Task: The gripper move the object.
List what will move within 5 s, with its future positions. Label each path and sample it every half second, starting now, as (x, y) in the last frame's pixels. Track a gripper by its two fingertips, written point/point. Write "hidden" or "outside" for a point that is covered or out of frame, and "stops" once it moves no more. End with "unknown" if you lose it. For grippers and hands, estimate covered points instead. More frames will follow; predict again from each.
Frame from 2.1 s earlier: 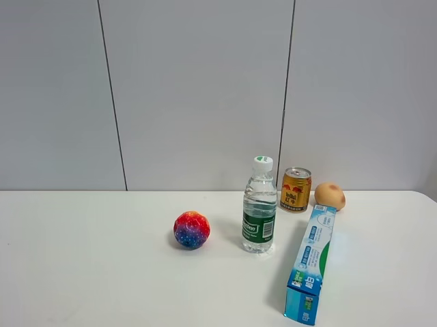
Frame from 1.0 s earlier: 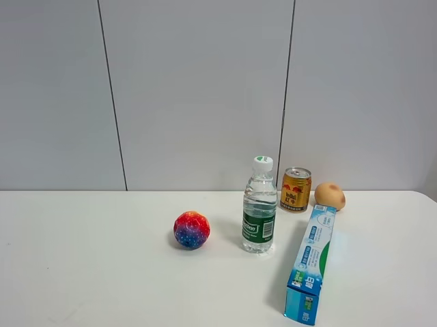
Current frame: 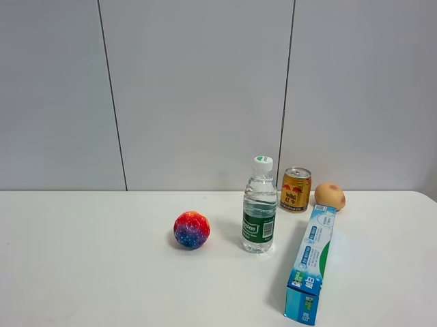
black robot gripper: outside outside (202, 73)/(259, 76) (286, 149)/(354, 165) (299, 180)/(364, 198) (293, 200)/(353, 218) (291, 216)/(347, 235) (291, 229)/(347, 250) (292, 243)/(347, 264) (294, 253)/(340, 272) (301, 262)/(328, 276)

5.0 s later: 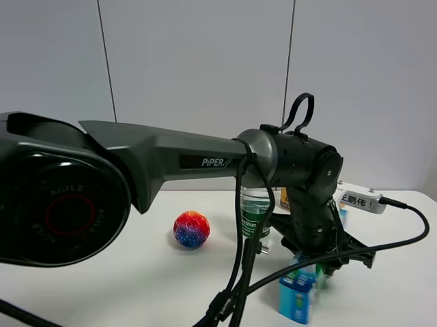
blue and green toothpaste box: (314, 261) (305, 143) (296, 24) (165, 3) (118, 83) (102, 165) (105, 209) (113, 219) (117, 220) (117, 223) (118, 227)
black robot gripper: (301, 263)/(327, 277) outside outside outside outside (94, 168)/(122, 172) (97, 207)/(124, 211) (105, 218)/(131, 222) (109, 217)/(135, 221) outside outside

